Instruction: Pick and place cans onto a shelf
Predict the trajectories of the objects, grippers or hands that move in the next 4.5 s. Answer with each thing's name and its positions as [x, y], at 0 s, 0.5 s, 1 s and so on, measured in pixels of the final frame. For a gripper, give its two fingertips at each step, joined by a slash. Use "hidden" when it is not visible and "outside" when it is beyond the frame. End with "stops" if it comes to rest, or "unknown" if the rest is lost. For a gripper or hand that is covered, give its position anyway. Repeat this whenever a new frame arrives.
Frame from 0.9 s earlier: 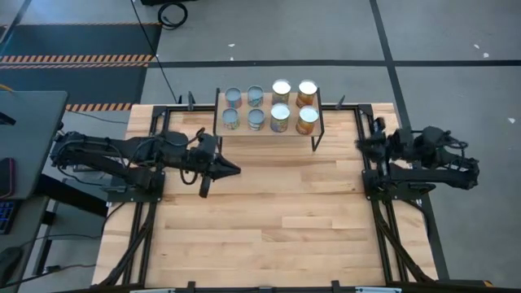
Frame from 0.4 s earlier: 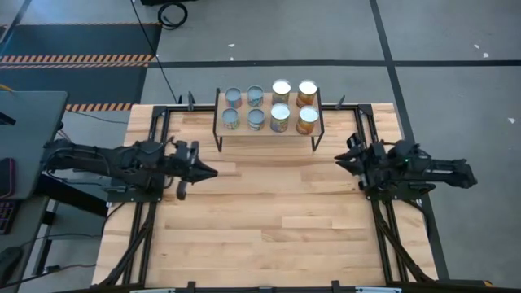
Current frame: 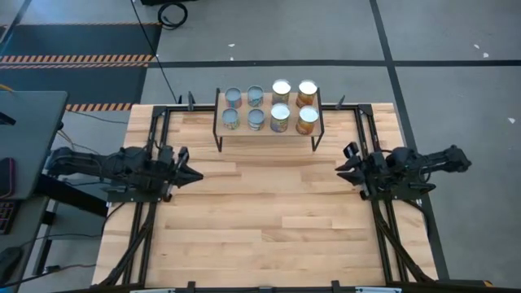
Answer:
robot's left gripper: [203, 176]/[202, 177] [197, 174]/[197, 175] [191, 181]/[190, 182] [195, 180]/[194, 181] [201, 176]/[201, 177] stops
robot's right gripper: [335, 172]/[334, 168] [346, 183]/[343, 179] [334, 179]/[332, 176] [330, 170]/[329, 167] [325, 167]/[324, 164] stops

